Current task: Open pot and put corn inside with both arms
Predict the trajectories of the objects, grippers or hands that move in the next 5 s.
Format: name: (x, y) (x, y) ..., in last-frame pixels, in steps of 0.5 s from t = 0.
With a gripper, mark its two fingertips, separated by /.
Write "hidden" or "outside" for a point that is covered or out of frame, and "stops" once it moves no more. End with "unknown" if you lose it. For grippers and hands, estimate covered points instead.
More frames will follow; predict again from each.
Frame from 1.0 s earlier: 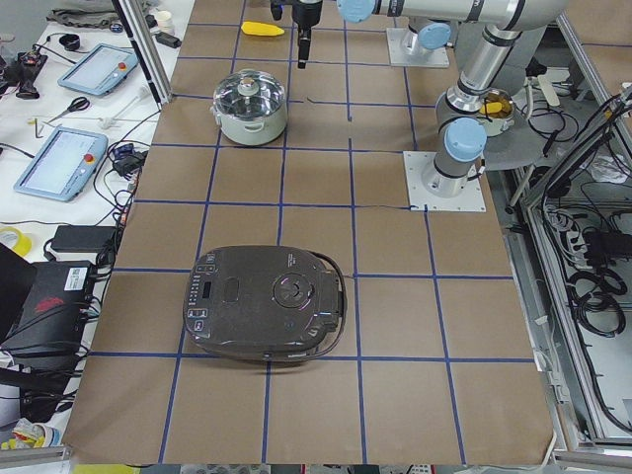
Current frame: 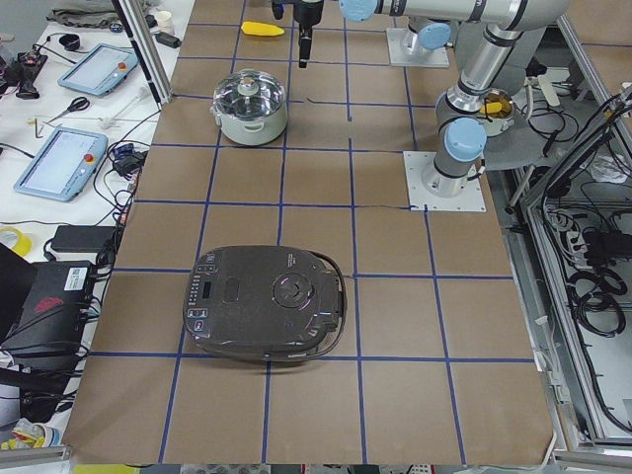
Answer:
right gripper: (302, 68)/(304, 60) (303, 68)/(305, 60) (303, 68)/(305, 60) (303, 69)/(305, 61) (303, 70)/(305, 61) (288, 76)/(290, 67) (264, 87)/(264, 76) (253, 91)/(253, 81) (249, 92)/(250, 84) stops

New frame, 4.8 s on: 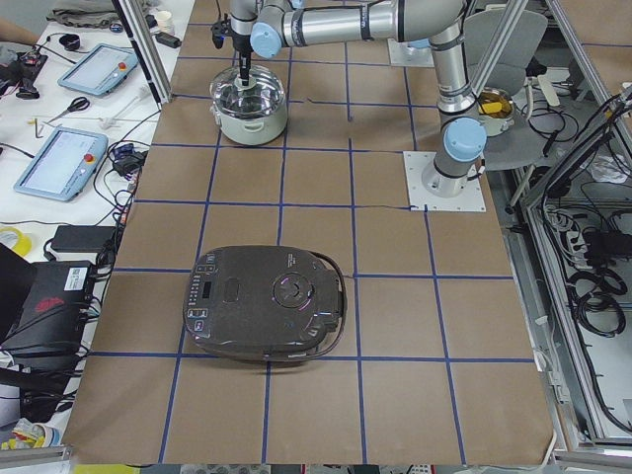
glass pot lid: (247, 90) (249, 101) (252, 115) (262, 162) (270, 178) (275, 188) (277, 195) (279, 201) stops
yellow corn cob: hidden hidden hidden (248, 51) (246, 78) (247, 94) (248, 104) (250, 112) stops
right gripper: (245, 85)/(245, 79) (246, 97)/(246, 91) (248, 112)/(248, 105) (258, 160)/(257, 153) (266, 176)/(265, 169) (271, 187)/(270, 179) (273, 194)/(272, 185) (274, 194)/(274, 185) (267, 146)/(266, 137) (268, 112)/(268, 102) (278, 92)/(279, 83)
left gripper: (265, 33)/(265, 26) (265, 33)/(265, 26) (264, 34)/(264, 27) (261, 55)/(261, 48) (260, 81)/(260, 74) (258, 90)/(258, 82) (256, 86)/(257, 78) (254, 83)/(255, 74) outside outside outside

